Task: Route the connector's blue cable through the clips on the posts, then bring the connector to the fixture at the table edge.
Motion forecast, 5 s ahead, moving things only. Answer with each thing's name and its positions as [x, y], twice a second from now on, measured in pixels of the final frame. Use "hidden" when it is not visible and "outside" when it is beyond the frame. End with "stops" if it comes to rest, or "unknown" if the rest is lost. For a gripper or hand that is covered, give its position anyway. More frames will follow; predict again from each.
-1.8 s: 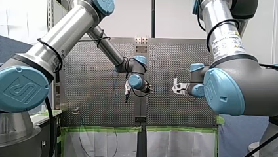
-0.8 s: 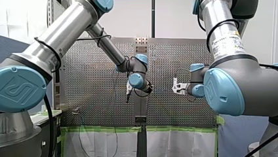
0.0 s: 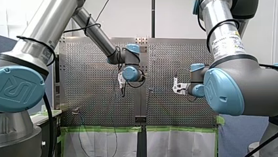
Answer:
thin blue cable: [116, 108] [116, 107] [116, 106] [116, 106] [116, 105] [117, 104] [118, 102] [121, 99] [122, 98] stops
robot's left gripper: [141, 77] [138, 70] [133, 63] [127, 62] [122, 74] [116, 83] [110, 90] [107, 90] [104, 90] stops
robot's right gripper: [182, 87] [182, 87] [182, 87] [182, 87] [182, 87] [186, 83] [190, 70] [197, 60] [204, 61] [208, 62] [208, 63]

